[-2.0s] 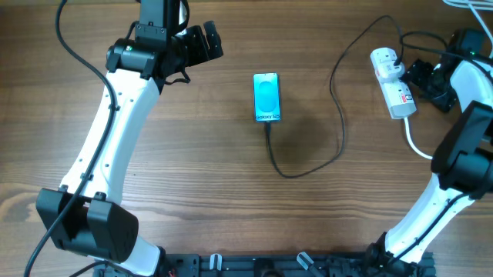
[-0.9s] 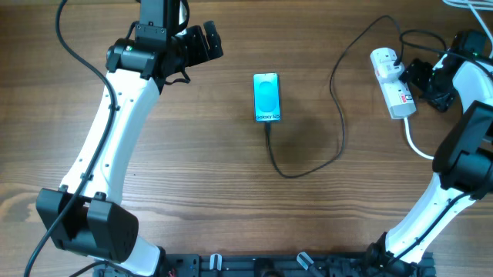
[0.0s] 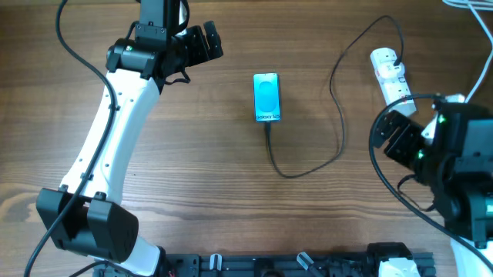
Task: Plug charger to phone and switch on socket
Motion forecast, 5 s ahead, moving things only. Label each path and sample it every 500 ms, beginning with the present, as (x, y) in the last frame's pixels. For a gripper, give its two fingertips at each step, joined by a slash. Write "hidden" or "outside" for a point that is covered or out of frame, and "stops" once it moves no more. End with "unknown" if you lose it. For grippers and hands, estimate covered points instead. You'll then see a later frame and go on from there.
robot's left gripper: (181, 52)/(218, 41) (181, 52)/(218, 41) (181, 52)/(218, 41) (180, 52)/(218, 41) (180, 52)/(218, 41) (180, 52)/(218, 41) (180, 52)/(218, 41) (180, 52)/(218, 41) (172, 84)/(211, 73) (139, 104)/(180, 96) (146, 136)/(186, 135)
robot's right gripper: (378, 121)/(417, 144) (369, 125)/(403, 154) (373, 131)/(410, 144) (351, 142)/(391, 138) stops

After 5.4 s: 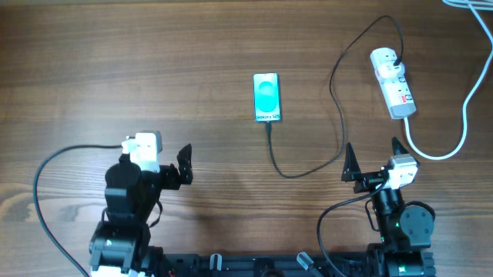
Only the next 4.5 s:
robot's left gripper: (150, 145)/(188, 147) (145, 147)/(185, 151) (143, 146)/(182, 149) (141, 145)/(181, 149) (131, 148)/(172, 146) (124, 149)/(165, 145) stops

